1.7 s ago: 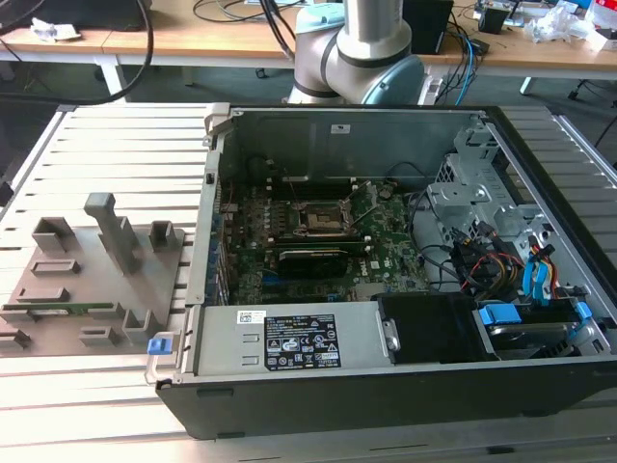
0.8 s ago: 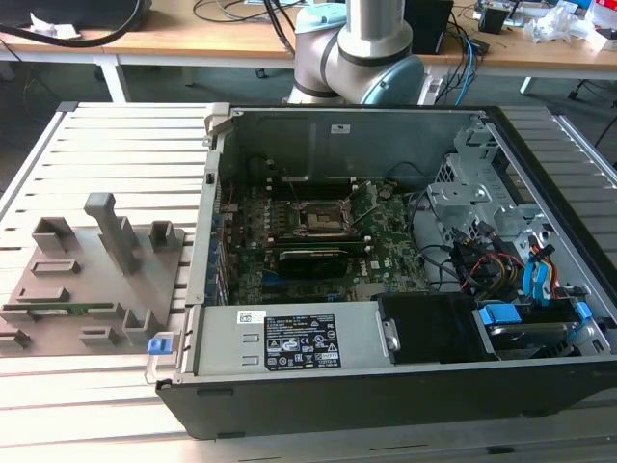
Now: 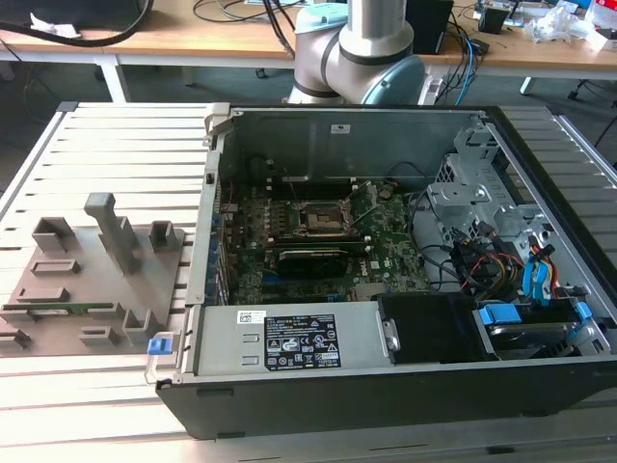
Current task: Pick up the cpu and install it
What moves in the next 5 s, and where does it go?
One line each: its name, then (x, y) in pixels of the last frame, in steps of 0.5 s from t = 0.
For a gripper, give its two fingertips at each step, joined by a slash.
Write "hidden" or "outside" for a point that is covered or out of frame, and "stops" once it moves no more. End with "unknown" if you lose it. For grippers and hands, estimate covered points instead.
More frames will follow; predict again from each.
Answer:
silver square CPU: hidden hidden (1, 159) (21, 159) (40, 159) (60, 158) (79, 158) (97, 158) (119, 157) (148, 156) (173, 156)
black two-finger gripper: outside outside (0, 167)/(22, 162) (15, 167)/(44, 162) (30, 167)/(65, 162) (45, 167)/(87, 162) (61, 167)/(108, 162) (79, 167)/(126, 162) (101, 167)/(148, 162) (128, 166)/(176, 162) (152, 166)/(200, 162)

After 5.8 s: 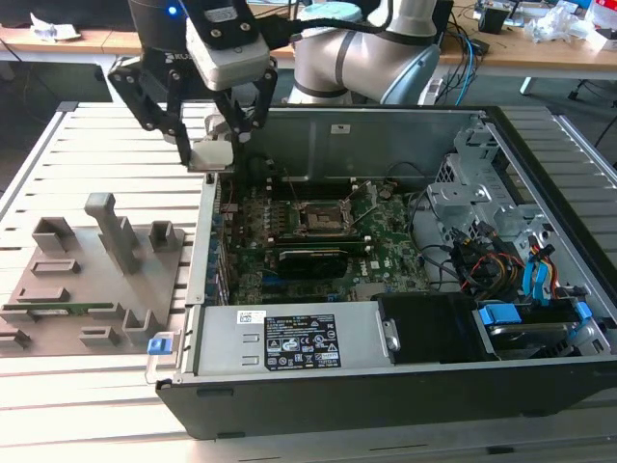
silver square CPU: (211, 155) (237, 155) (255, 155) (281, 155) (298, 155) (322, 155) (339, 154) (341, 152) (345, 148) (351, 142) (347, 142)
black two-finger gripper: (187, 165)/(238, 161) (212, 165)/(264, 161) (230, 164)/(282, 161) (255, 164)/(307, 162) (274, 164)/(325, 162) (298, 163)/(348, 162) (316, 162)/(365, 162) (318, 160)/(367, 160) (323, 156)/(369, 155) (330, 150)/(373, 149) (327, 150)/(368, 149)

